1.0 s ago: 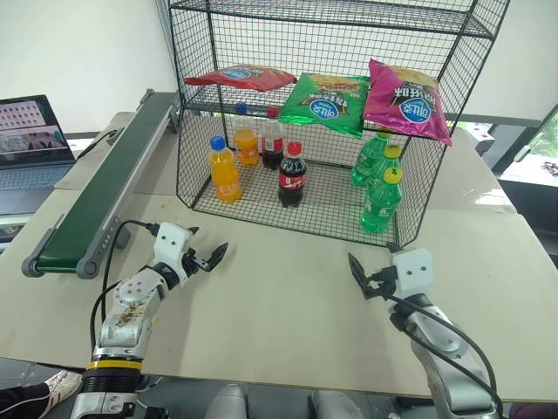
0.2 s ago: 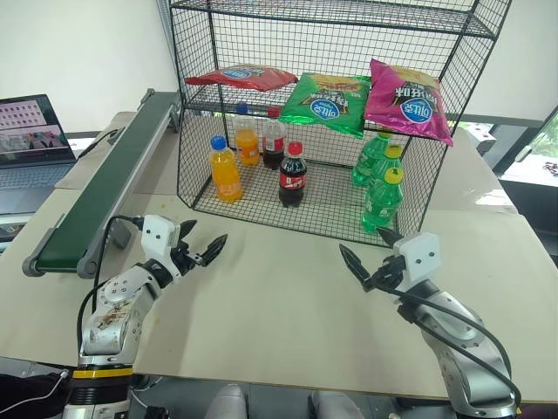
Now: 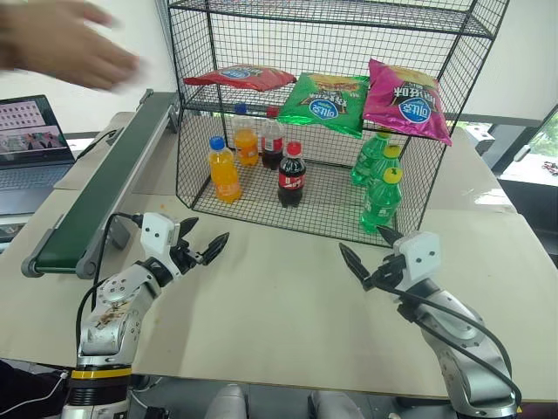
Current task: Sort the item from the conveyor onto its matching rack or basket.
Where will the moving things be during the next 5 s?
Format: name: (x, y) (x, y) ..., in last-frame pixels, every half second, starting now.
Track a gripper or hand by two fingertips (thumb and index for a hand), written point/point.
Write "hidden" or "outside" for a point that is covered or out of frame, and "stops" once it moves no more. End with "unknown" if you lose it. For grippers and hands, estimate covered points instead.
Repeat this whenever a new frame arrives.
red chip bag: (242, 77) (170, 31) (152, 81) (139, 109) (124, 130) (112, 151) (95, 179) (73, 213) (52, 250) (56, 241) (185, 76)
left gripper: (199, 217)/(229, 232) (204, 214)/(234, 230) (204, 214)/(234, 230) (189, 220)/(220, 234) (117, 236)/(144, 253) (21, 264)/(42, 292) (20, 267)/(37, 296) (24, 264)/(40, 293) (10, 261)/(24, 286) (29, 246)/(33, 260) (154, 59)/(157, 72)
right gripper: (339, 242)/(377, 225) (338, 240)/(377, 224) (336, 239)/(374, 223) (326, 233)/(362, 213) (301, 238)/(325, 205) (270, 252)/(279, 204) (263, 256)/(267, 203) (263, 256)/(267, 202) (263, 255)/(268, 201) (264, 250)/(271, 196) (294, 158)/(336, 123)
human hand: (115, 21)/(139, 63) (122, 12)/(170, 40) (139, 79)/(146, 87) (108, 111)/(112, 125) outside outside outside outside outside outside outside

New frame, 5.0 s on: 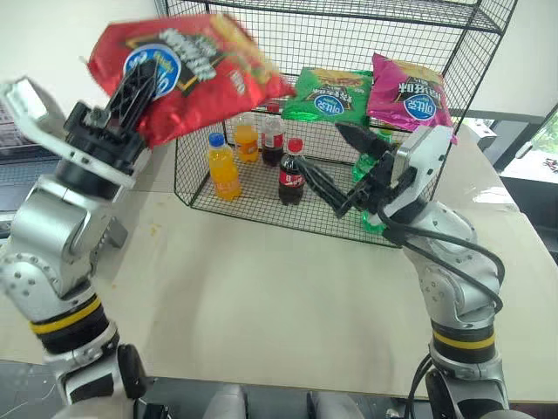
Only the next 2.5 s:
red chip bag: (185, 76) (251, 92) (231, 72) (252, 69) (242, 74) (238, 78)
left gripper: (154, 59)/(157, 72) (229, 73)/(229, 81) (216, 61)/(215, 69) (238, 46)/(242, 67) (223, 54)/(230, 75) (181, 87)/(199, 100)
right gripper: (294, 158)/(336, 123) (319, 141)/(371, 111) (319, 138)/(374, 108) (314, 137)/(369, 107) (314, 136)/(369, 107) (312, 182)/(359, 159)

